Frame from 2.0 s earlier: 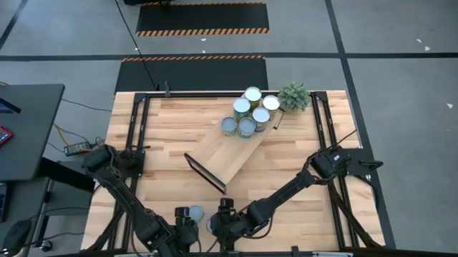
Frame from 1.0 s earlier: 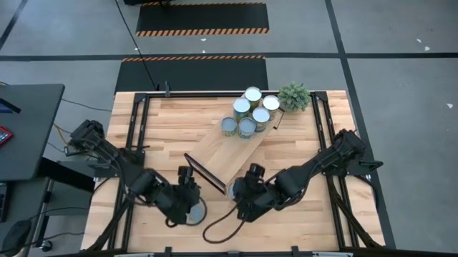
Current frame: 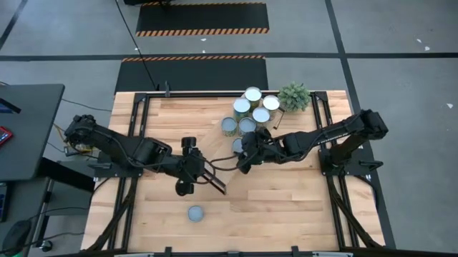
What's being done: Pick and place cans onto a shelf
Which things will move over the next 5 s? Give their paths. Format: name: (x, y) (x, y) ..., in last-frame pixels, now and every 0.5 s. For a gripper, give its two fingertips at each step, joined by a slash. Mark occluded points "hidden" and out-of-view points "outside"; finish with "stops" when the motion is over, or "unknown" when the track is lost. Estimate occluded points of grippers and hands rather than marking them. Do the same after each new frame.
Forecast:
robot's left gripper: (206, 159)/(205, 172) (207, 151)/(207, 164) (208, 150)/(207, 163) (209, 153)/(208, 165) (210, 143)/(209, 152) (220, 117)/(221, 126) (230, 109)/(232, 117) (228, 107)/(230, 115) (224, 98)/(227, 105) (232, 99)/(235, 106) (232, 99)/(235, 106)
robot's right gripper: (234, 152)/(243, 141) (235, 146)/(244, 135) (234, 149)/(244, 137) (234, 154)/(245, 140) (238, 150)/(248, 136) (253, 144)/(263, 129) (269, 133)/(279, 119) stops

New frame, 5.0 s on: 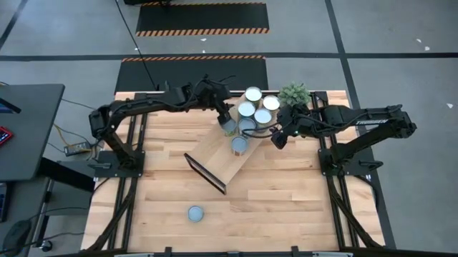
robot's left gripper: (231, 99)/(234, 106) (225, 108)/(227, 116) (220, 133)/(219, 141) (212, 150)/(210, 159) (190, 193)/(184, 202) (175, 220)/(169, 230) (180, 227)/(177, 246) (179, 220)/(180, 239) (177, 224)/(178, 243) (181, 219)/(184, 237) (188, 207)/(194, 223)
robot's right gripper: (270, 130)/(281, 117) (266, 142)/(275, 127) (253, 156)/(261, 140) (249, 164)/(257, 148) (247, 170)/(255, 155) (249, 177)/(256, 161) (251, 183)/(256, 165) (251, 185)/(255, 166) stops

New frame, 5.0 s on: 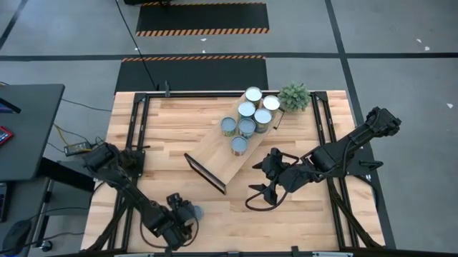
teal-labelled can: (195, 213) (200, 213) (199, 212) (195, 212) (193, 202) (201, 176) (208, 146) (210, 132) (207, 136) (200, 138) (201, 141)
robot's left gripper: (187, 207)/(193, 224) (201, 203)/(206, 220) (202, 205)/(205, 218) (200, 206)/(202, 219) (197, 202)/(198, 216) (206, 170)/(206, 183) (213, 135)/(215, 147) (214, 122)/(217, 133) (221, 130)/(223, 139) (202, 125)/(204, 133) (185, 127)/(186, 134)
robot's right gripper: (249, 186)/(253, 168) (249, 187)/(253, 168) (248, 187)/(252, 168) (249, 187)/(252, 168) (248, 185)/(252, 167) (248, 168)/(257, 153) (250, 159)/(260, 145) (259, 148)/(268, 135) (265, 142)/(274, 128) stops

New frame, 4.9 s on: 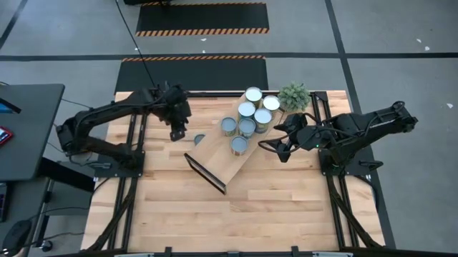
teal-labelled can: (201, 141) (201, 141) (201, 141) (200, 141) (195, 138) (188, 137) (185, 136) (185, 136) (185, 136) (193, 119) (200, 128)
robot's left gripper: (185, 123)/(187, 130) (191, 130)/(192, 137) (197, 137)/(196, 143) (201, 141)/(200, 147) (195, 139)/(195, 145) (188, 131)/(190, 136) (184, 127)/(188, 140) (185, 129)/(189, 143) (184, 132)/(188, 142) (193, 117)/(197, 127) (203, 124)/(204, 133)

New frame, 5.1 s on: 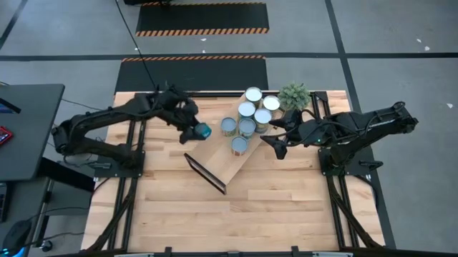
teal-labelled can: (202, 131) (205, 140) (208, 149) (217, 146) (220, 145) (217, 145) (216, 141) (219, 133) (221, 130) (222, 130) (219, 141)
robot's left gripper: (204, 129)/(205, 138) (205, 140)/(208, 151) (208, 145)/(211, 157) (216, 138)/(220, 151) (220, 137)/(224, 151) (219, 142)/(221, 155) (215, 135)/(217, 149) (222, 126)/(223, 141) (224, 122)/(225, 138) (227, 124)/(227, 140) (222, 137)/(220, 152)
robot's right gripper: (260, 137)/(269, 123) (260, 136)/(269, 122) (260, 136)/(269, 122) (260, 136)/(269, 122) (260, 137)/(268, 123) (260, 139)/(268, 124) (253, 142)/(261, 125) (236, 133)/(245, 115) (235, 134)/(243, 114) (224, 127)/(232, 107) (231, 142)/(237, 122)

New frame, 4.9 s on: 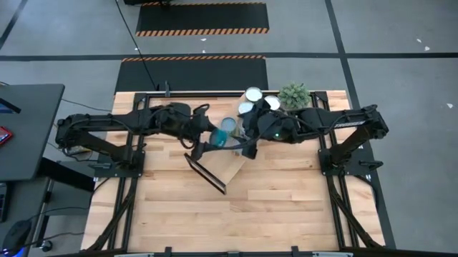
teal-labelled can: (219, 138) (217, 154) (218, 155) (219, 156) (222, 155) (222, 144) (217, 127) (214, 119) (214, 119) (214, 120) (213, 129)
robot's left gripper: (221, 133)/(221, 148) (221, 150)/(218, 163) (223, 153)/(220, 163) (224, 153)/(220, 165) (220, 134)/(217, 153) (216, 117)/(214, 140) (216, 115)/(215, 138) (218, 107)/(221, 131) (218, 107)/(221, 129) (218, 109)/(221, 128) (218, 116)/(218, 134)
robot's right gripper: (231, 136)/(238, 116) (234, 161)/(230, 140) (224, 167)/(218, 147) (219, 159)/(216, 151) (223, 159)/(222, 151) (221, 145)/(224, 140) (218, 129)/(221, 126) (213, 120)/(215, 119) (213, 120)/(215, 119) (212, 121)/(215, 119) (231, 111)/(236, 107)

